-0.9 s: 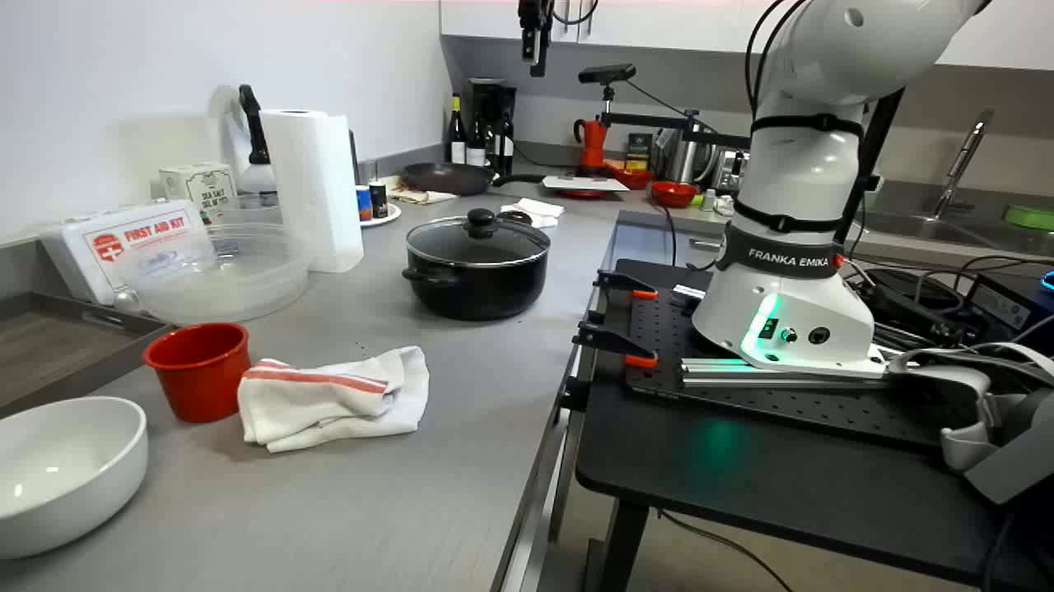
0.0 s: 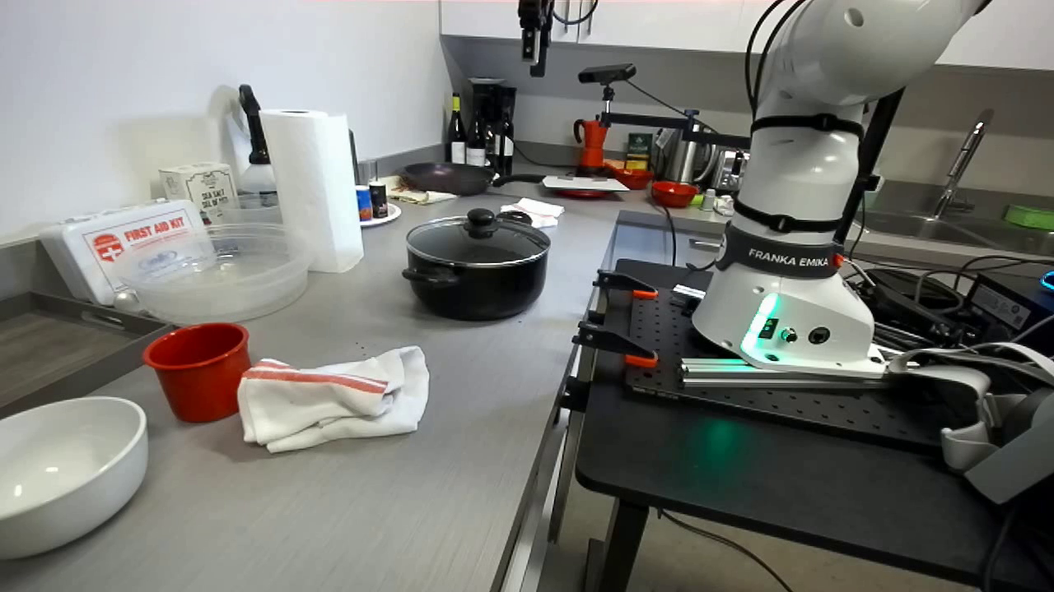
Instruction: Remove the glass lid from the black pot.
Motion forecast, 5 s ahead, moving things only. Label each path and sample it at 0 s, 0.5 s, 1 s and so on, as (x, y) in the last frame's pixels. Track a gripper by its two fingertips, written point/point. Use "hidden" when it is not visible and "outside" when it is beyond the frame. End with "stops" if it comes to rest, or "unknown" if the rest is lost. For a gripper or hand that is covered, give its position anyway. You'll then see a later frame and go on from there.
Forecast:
gripper: (536, 77)/(528, 68) (528, 80)/(519, 72) (501, 105)/(486, 103) (488, 138)/(470, 142) (489, 173)/(470, 180) (495, 197)/(478, 205) (493, 220)/(479, 231) (485, 224)/(475, 232) (483, 220)/(475, 227) (489, 210)/(483, 217) (475, 196)/(469, 207)

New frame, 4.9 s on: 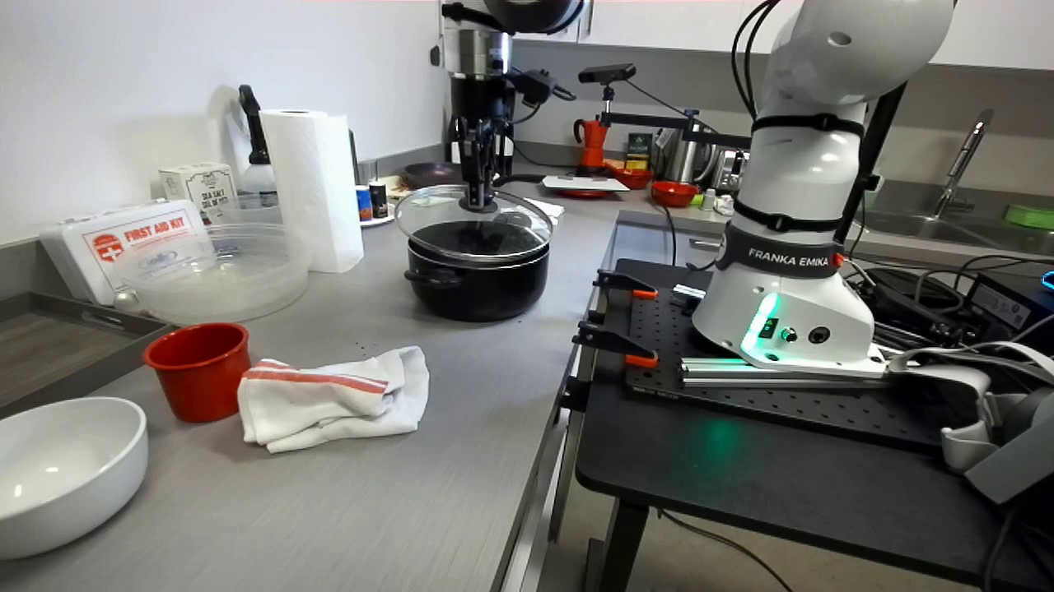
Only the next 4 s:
glass lid: (474, 219) (460, 238) (445, 273) (430, 320) (414, 350) (396, 359) (379, 361) (368, 395) (364, 398)
white towel with red stripes: (334, 398) (334, 398) (334, 398) (333, 400) (327, 405) (315, 411) (302, 414) (298, 420) (297, 422)
gripper: (482, 198)/(476, 208) (462, 206)/(457, 222) (446, 234)/(447, 256) (427, 284)/(434, 310) (405, 317)/(415, 345) (386, 319)/(397, 349) (374, 320)/(389, 351) (368, 336)/(384, 368) (357, 336)/(380, 384)

